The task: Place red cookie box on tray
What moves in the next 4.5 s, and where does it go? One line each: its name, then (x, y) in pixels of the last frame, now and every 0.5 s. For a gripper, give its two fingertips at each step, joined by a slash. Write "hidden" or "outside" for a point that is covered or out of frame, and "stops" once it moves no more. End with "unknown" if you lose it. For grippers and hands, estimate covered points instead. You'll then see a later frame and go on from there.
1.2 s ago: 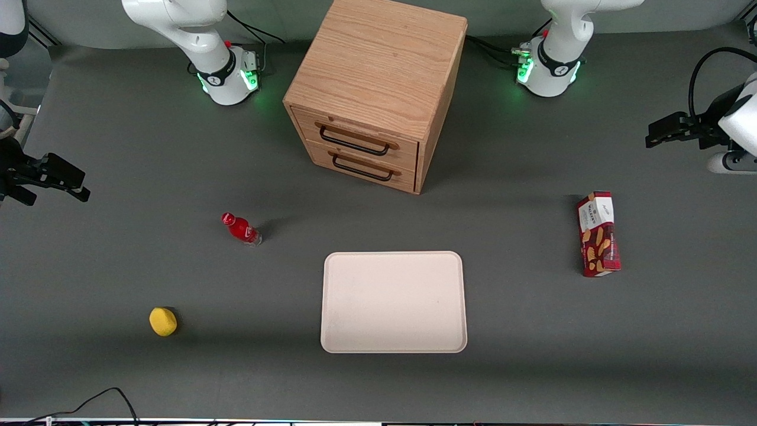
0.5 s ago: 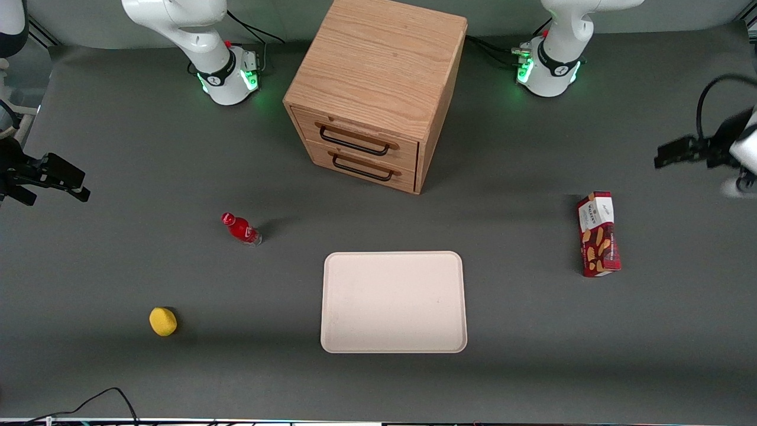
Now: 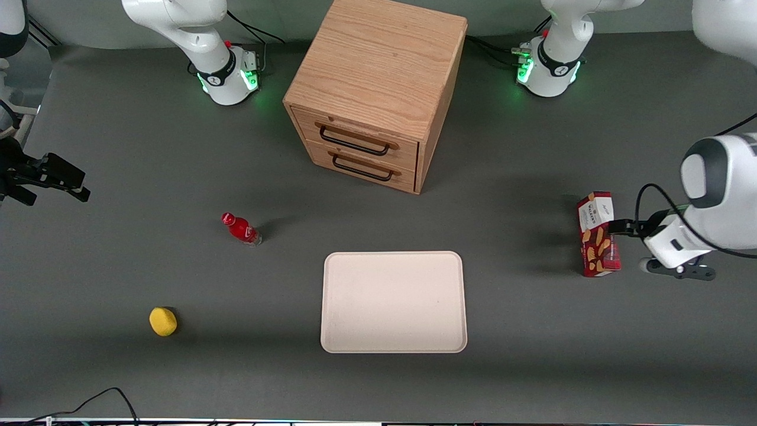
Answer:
red cookie box: (598, 234) (598, 234) (598, 234) (620, 234) (602, 244) (539, 266) (477, 288) (455, 298) stops
gripper: (611, 231)/(649, 236) (594, 231)/(629, 237) (594, 230)/(612, 233) (609, 232)/(612, 233) (649, 225)/(653, 225) (549, 222)/(553, 222) (465, 282)/(468, 282) (454, 299)/(457, 299) (450, 295)/(466, 295) (484, 278)/(524, 273)

